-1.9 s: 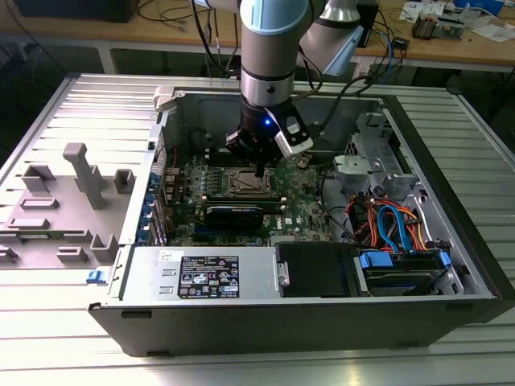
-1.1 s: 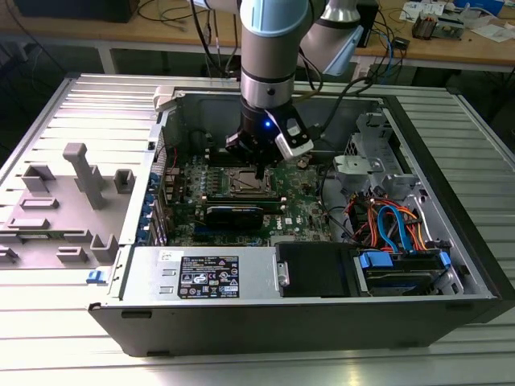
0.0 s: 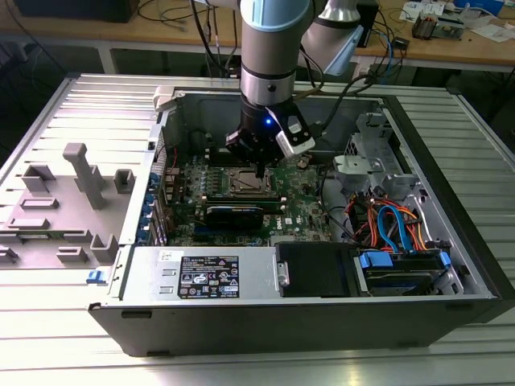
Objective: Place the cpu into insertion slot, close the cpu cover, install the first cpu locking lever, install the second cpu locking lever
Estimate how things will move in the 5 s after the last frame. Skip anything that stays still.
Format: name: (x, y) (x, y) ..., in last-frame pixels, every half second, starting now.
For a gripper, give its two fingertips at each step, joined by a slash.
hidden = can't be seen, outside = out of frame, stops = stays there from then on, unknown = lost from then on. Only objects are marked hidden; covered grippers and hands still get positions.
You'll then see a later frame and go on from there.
gripper: (260, 174)/(259, 174) (260, 176)/(259, 176) (260, 177)/(260, 177) (260, 177)/(260, 177) (260, 177)/(260, 177) (256, 181)/(256, 181) (256, 185)/(255, 185) (252, 186)/(252, 186) (246, 186)/(245, 186) (244, 188)/(243, 188) (242, 189)/(242, 189)

